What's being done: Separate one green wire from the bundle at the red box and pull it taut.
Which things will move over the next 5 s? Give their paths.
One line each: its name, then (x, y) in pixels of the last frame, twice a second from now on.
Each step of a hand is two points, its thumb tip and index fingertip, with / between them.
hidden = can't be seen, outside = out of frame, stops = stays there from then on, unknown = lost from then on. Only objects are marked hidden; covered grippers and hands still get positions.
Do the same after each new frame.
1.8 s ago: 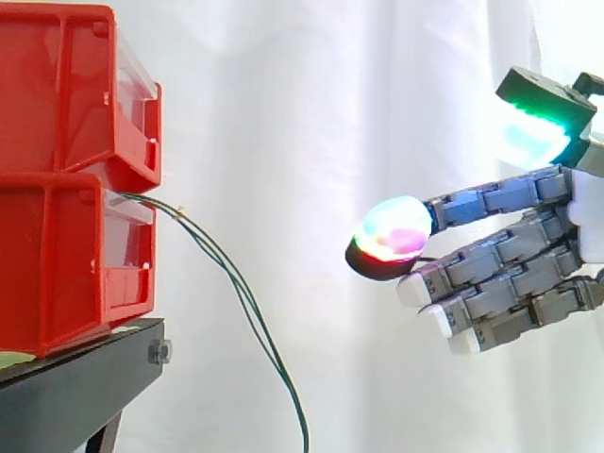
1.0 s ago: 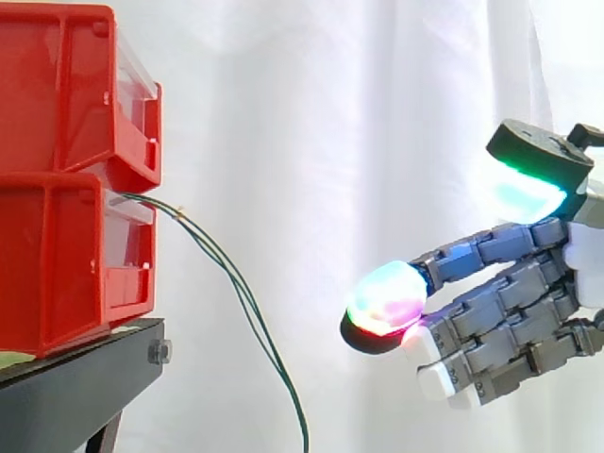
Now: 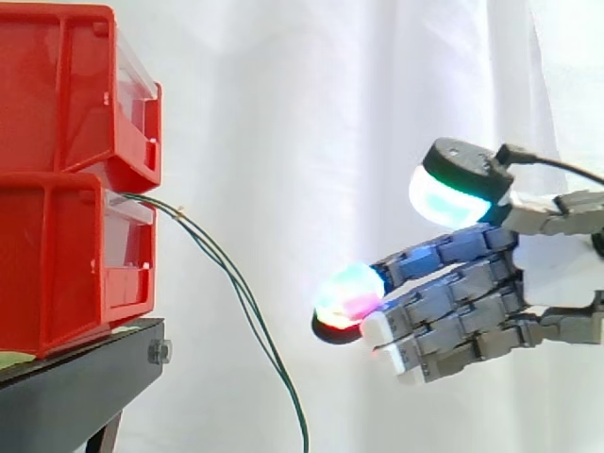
green wire bundle: (247, 292) (250, 292) (252, 293) (264, 287) (285, 277) (307, 262) (292, 270) (277, 278) (261, 286) (310, 260) (338, 243)
single green wire: (242, 294) (245, 294) (249, 294) (264, 287) (289, 273) (316, 254) (298, 264) (280, 275) (262, 285) (312, 259) (339, 242)
five-fingered robot hand: (432, 207)/(340, 290) (372, 214)/(270, 308) (334, 216)/(225, 317) (323, 201)/(223, 295) (307, 175)/(223, 261) (290, 143)/(221, 222) (277, 159)/(215, 239) (265, 175)/(209, 256) (253, 192)/(203, 274) (246, 179)/(211, 222) (237, 158)/(221, 195)

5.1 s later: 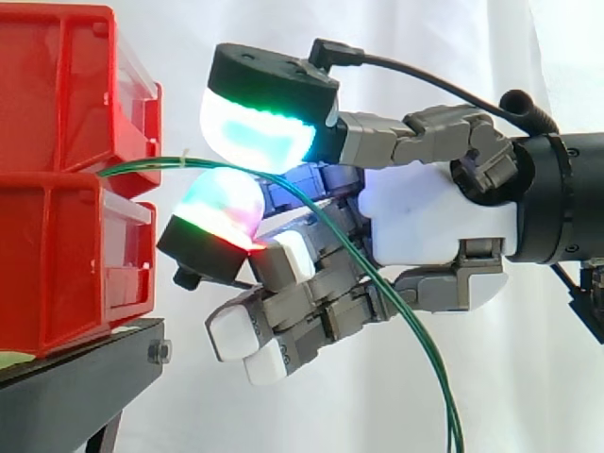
green wire bundle: (343, 240) (319, 233) (333, 240) (332, 241) (318, 242) (326, 246) (317, 241) (316, 254) (324, 246) (350, 235) (341, 244)
single green wire: (344, 239) (317, 233) (334, 239) (333, 241) (318, 241) (328, 245) (318, 240) (325, 250) (333, 242) (353, 229) (343, 241)
five-fingered robot hand: (234, 152)/(224, 191) (253, 179)/(227, 192) (238, 154)/(235, 198) (242, 157)/(235, 202) (249, 178)/(233, 204) (250, 154)/(233, 206) (248, 175)/(234, 208) (274, 216)/(241, 216) (268, 170)/(251, 205) (275, 132)/(265, 184) (290, 181)/(286, 220)

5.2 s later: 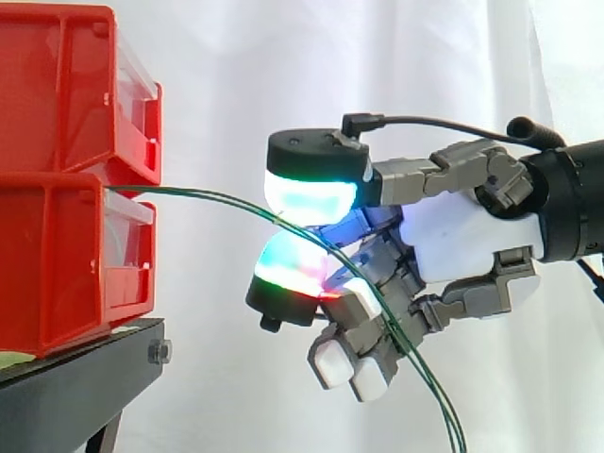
green wire bundle: (331, 251) (333, 250) (357, 243) (376, 244) (384, 249) (383, 249) (381, 250) (380, 249) (386, 251) (391, 253) (394, 260)
single green wire: (333, 249) (335, 248) (359, 238) (378, 239) (386, 244) (385, 243) (383, 244) (382, 244) (388, 246) (393, 248) (398, 255)
five-fingered robot hand: (294, 210)/(294, 243) (295, 209)/(293, 240) (286, 173)/(282, 199) (282, 143)/(277, 179) (283, 135)/(278, 176) (281, 152)/(279, 178) (281, 155)/(280, 181) (284, 151)/(281, 183) (285, 141)/(282, 177) (284, 143)/(281, 172) (286, 137)/(281, 181)

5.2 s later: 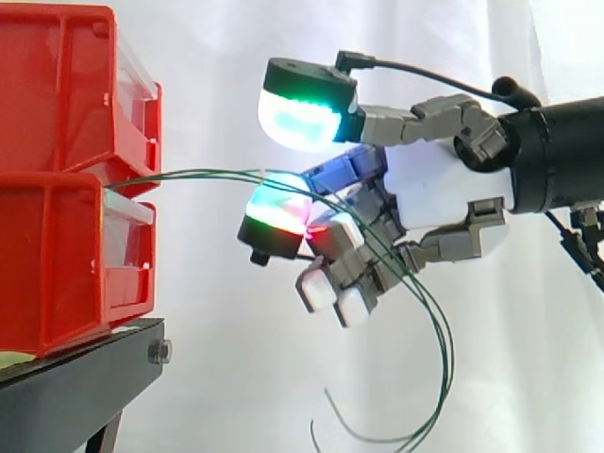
green wire bundle: (395, 262) (366, 248) (370, 244) (375, 246) (380, 248) (400, 243) (408, 236) (390, 244) (346, 253) (312, 260) (294, 271)
single green wire: (399, 258) (372, 246) (377, 240) (385, 240) (393, 240) (414, 236) (420, 229) (395, 240) (345, 252) (308, 275) (293, 292)
five-fingered robot hand: (286, 135)/(281, 185) (299, 184)/(291, 216) (303, 187)/(296, 208) (304, 181)/(298, 202) (306, 176)/(300, 196) (301, 142)/(294, 162) (299, 138)/(296, 158) (309, 176)/(307, 195) (318, 225)/(312, 243) (326, 270)/(314, 286) (341, 309)/(330, 323)

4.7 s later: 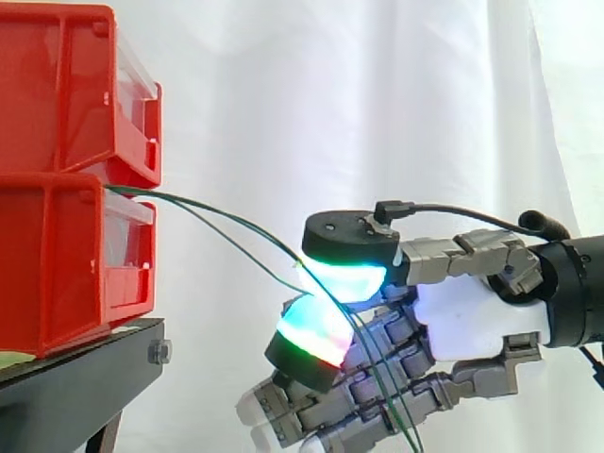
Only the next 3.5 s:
green wire bundle: (302, 263) (289, 276) (277, 288) stops
single green wire: (298, 290) (290, 294) (281, 298) stops
five-fingered robot hand: (329, 291)/(317, 306) (349, 321)/(338, 335) (369, 351)/(360, 363) stops

